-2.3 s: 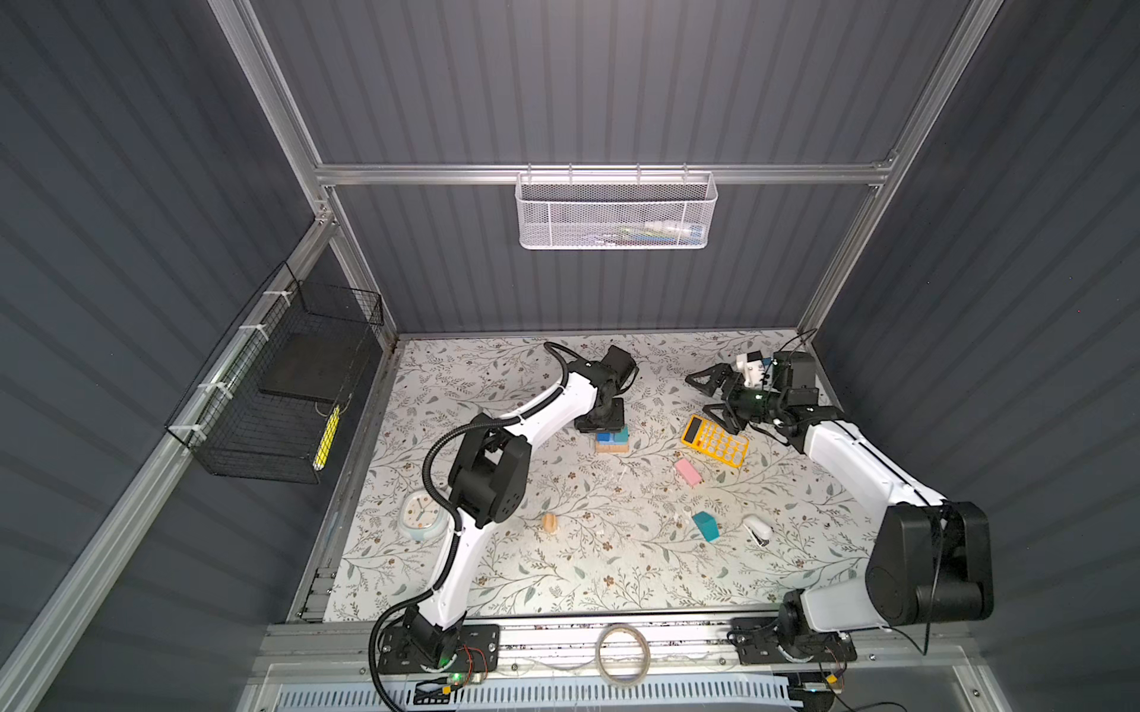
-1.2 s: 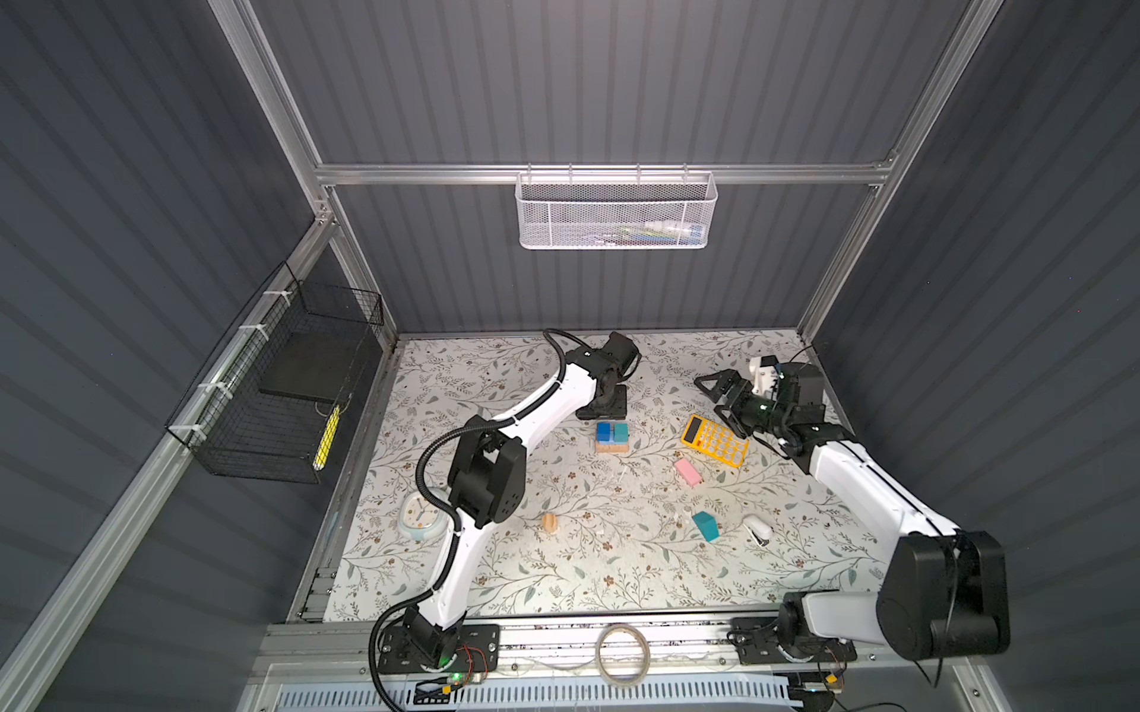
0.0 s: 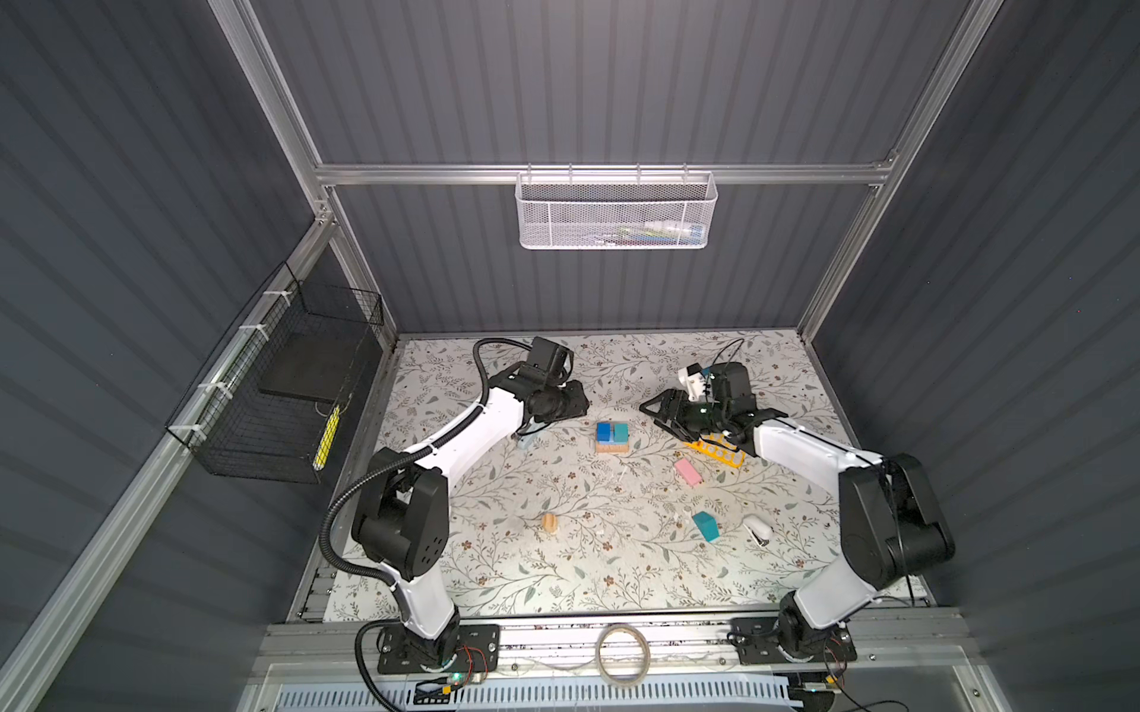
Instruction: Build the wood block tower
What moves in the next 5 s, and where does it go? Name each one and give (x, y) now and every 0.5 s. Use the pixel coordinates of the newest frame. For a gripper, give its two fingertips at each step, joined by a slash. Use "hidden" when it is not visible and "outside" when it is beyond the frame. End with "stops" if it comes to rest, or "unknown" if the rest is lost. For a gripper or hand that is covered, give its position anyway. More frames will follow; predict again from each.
robot's left gripper: (570, 409)/(589, 405) (583, 421)/(598, 418) (587, 430)/(600, 426) (591, 425)/(604, 421) (591, 428)/(605, 424) (593, 429)/(606, 425) (595, 429)/(607, 425) stops
robot's right gripper: (640, 408)/(654, 421) (628, 420)/(643, 432) (622, 418)/(637, 428) (621, 420)/(637, 431) (619, 420)/(634, 430) stops

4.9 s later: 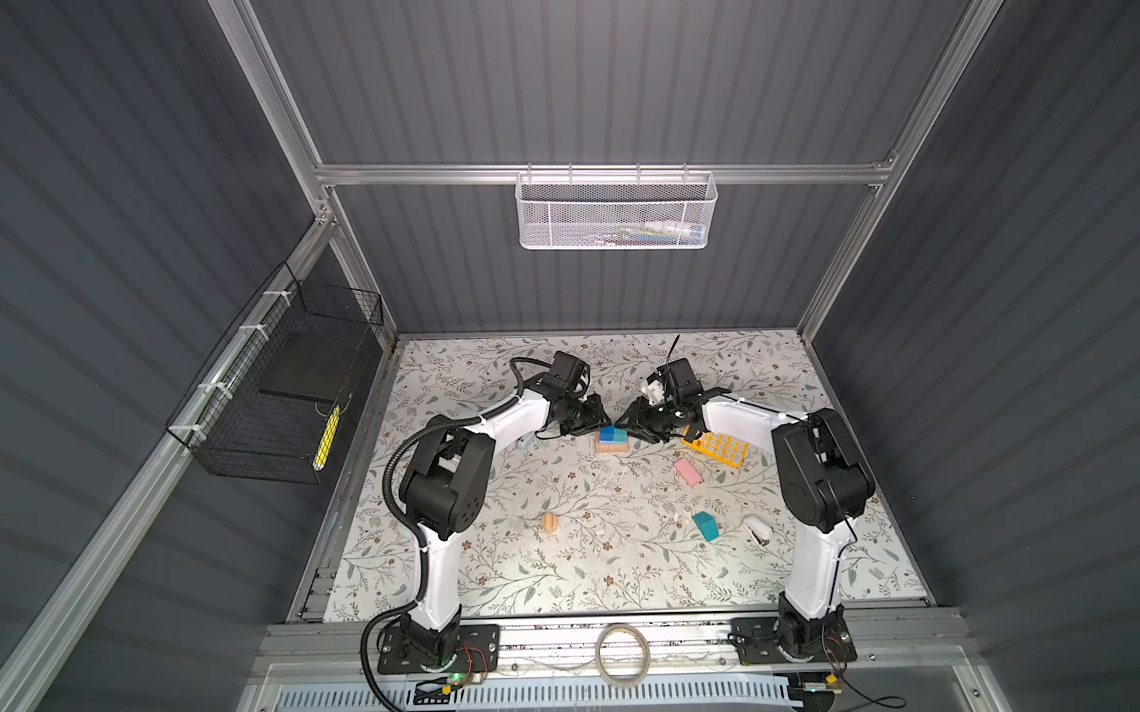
robot's left gripper: (602, 427)/(612, 424) (602, 427)/(612, 424) (600, 428)/(612, 424) (600, 429)/(611, 425) (600, 429)/(610, 425) (599, 430)/(611, 425) (594, 420)/(610, 415) (580, 393)/(599, 390) (567, 407)/(587, 405) stops
robot's right gripper: (614, 426)/(626, 433) (612, 424)/(626, 433) (612, 423)/(627, 432) (613, 421)/(626, 429) (613, 421)/(626, 429) (612, 421)/(626, 429) (626, 420)/(642, 430) (659, 426)/(680, 437) (668, 464)/(697, 473) (670, 467)/(697, 474) (661, 474)/(680, 480)

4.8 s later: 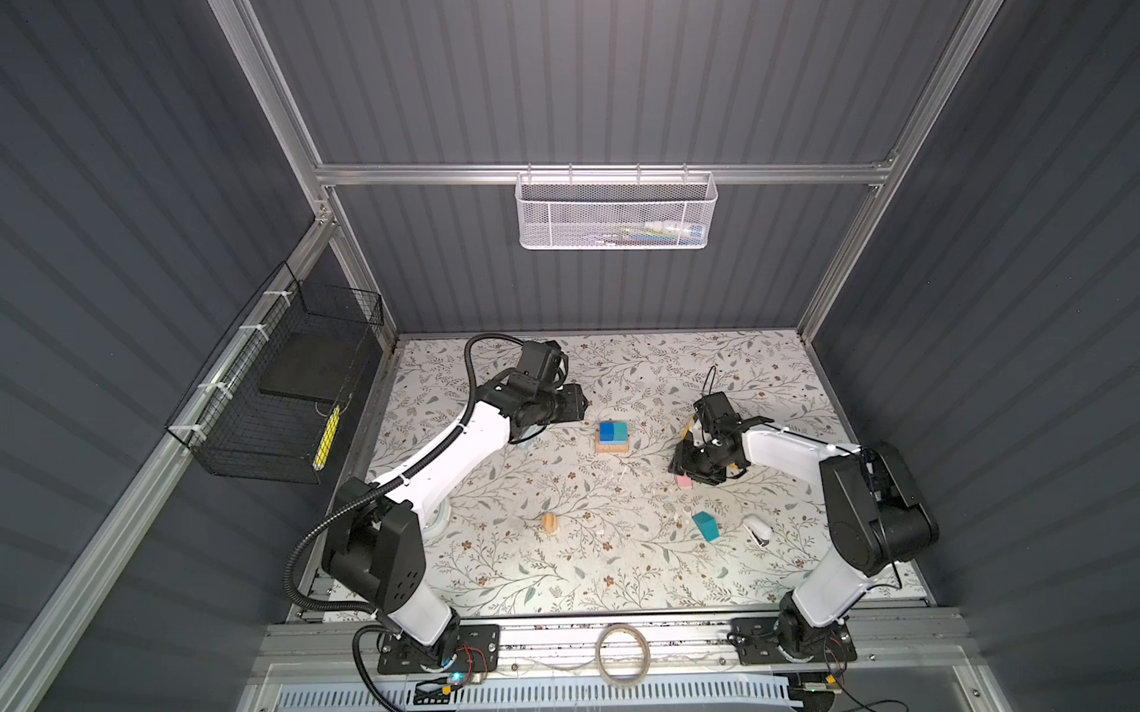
pink rectangular block: (682, 475) hidden (668, 470) (666, 471) (659, 476) (656, 475) (649, 476) (637, 481) (623, 481) (610, 479) (607, 479)
robot's right gripper: (668, 470)/(689, 477) (651, 477)/(669, 482) (658, 463)/(683, 466) (655, 466)/(683, 469) (649, 468)/(673, 471) (647, 470)/(675, 472) (643, 466)/(668, 468) (633, 473)/(654, 475) (616, 485)/(636, 486) (604, 487)/(624, 488) (611, 491)/(633, 491)

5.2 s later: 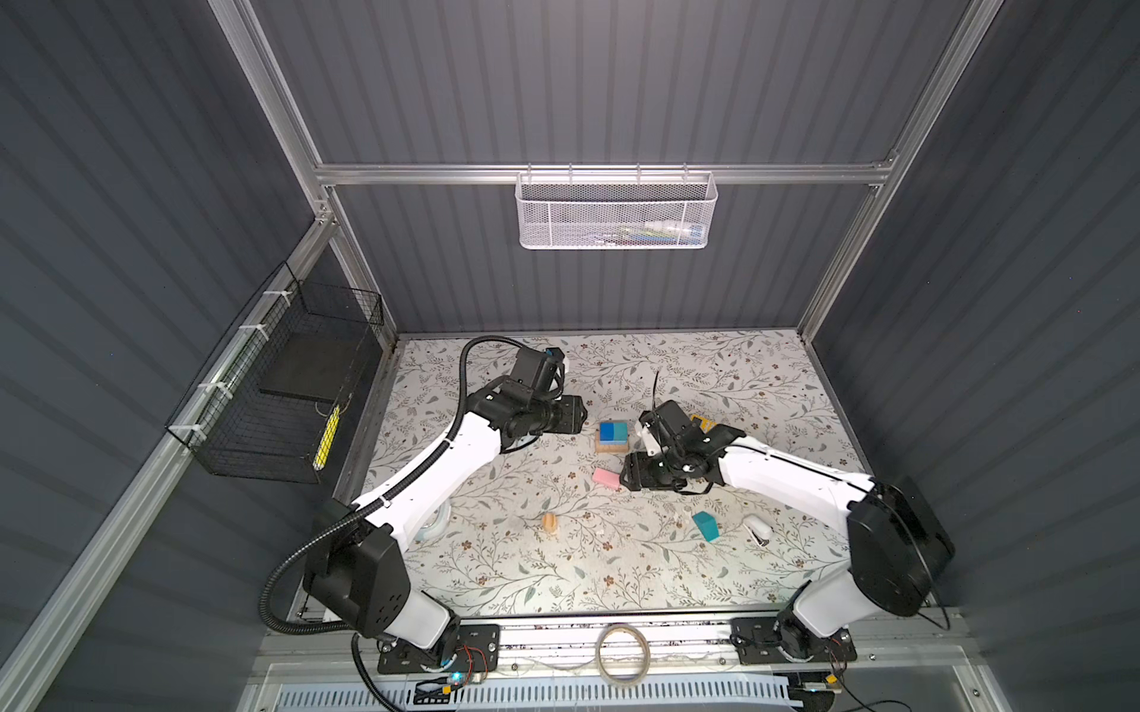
robot's left gripper: (564, 415)/(587, 416) (556, 464)/(587, 473) (554, 471)/(588, 481) (557, 475)/(594, 487) (570, 478)/(609, 492) (584, 476)/(623, 489) (591, 474)/(626, 486) stops
robot's right gripper: (620, 481)/(647, 481) (663, 449)/(707, 454) (693, 401)/(735, 414) (689, 367)/(723, 386) stops

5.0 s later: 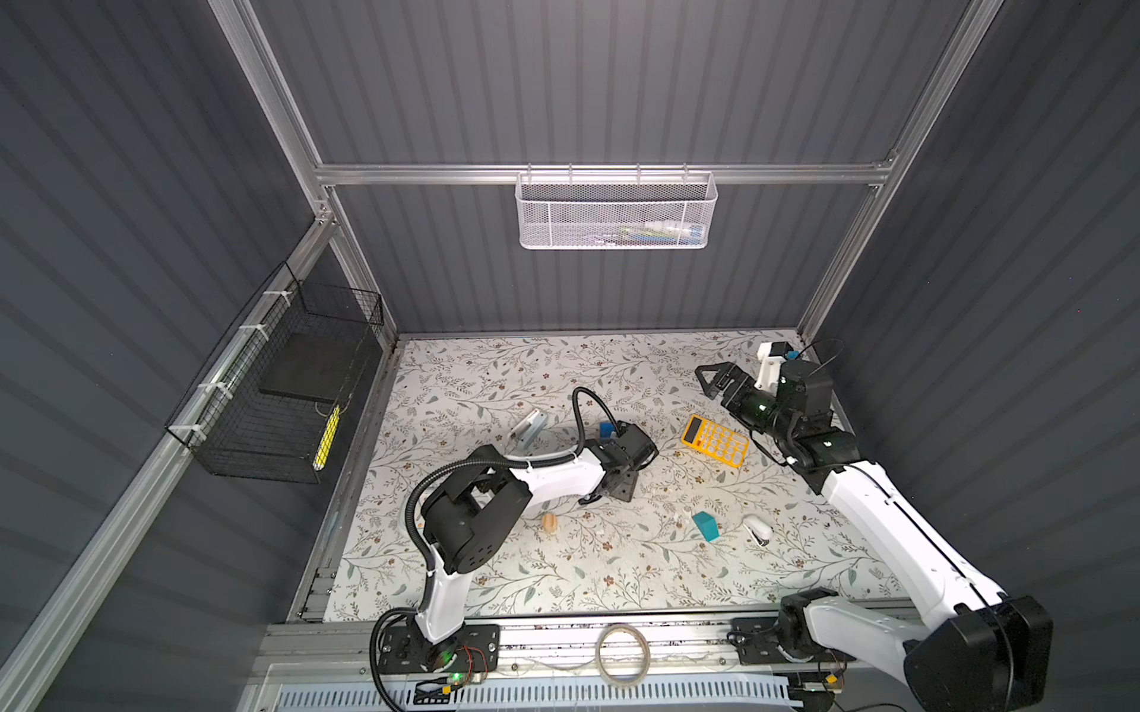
robot's left gripper: (596, 475)/(624, 485) (593, 475)/(621, 485) (593, 475)/(621, 485) (595, 475)/(623, 484) (596, 476)/(622, 485) (596, 475)/(623, 484) (598, 474)/(625, 483) (598, 477)/(624, 486) (599, 475)/(623, 484) (611, 428)/(639, 435) (602, 422)/(628, 426)

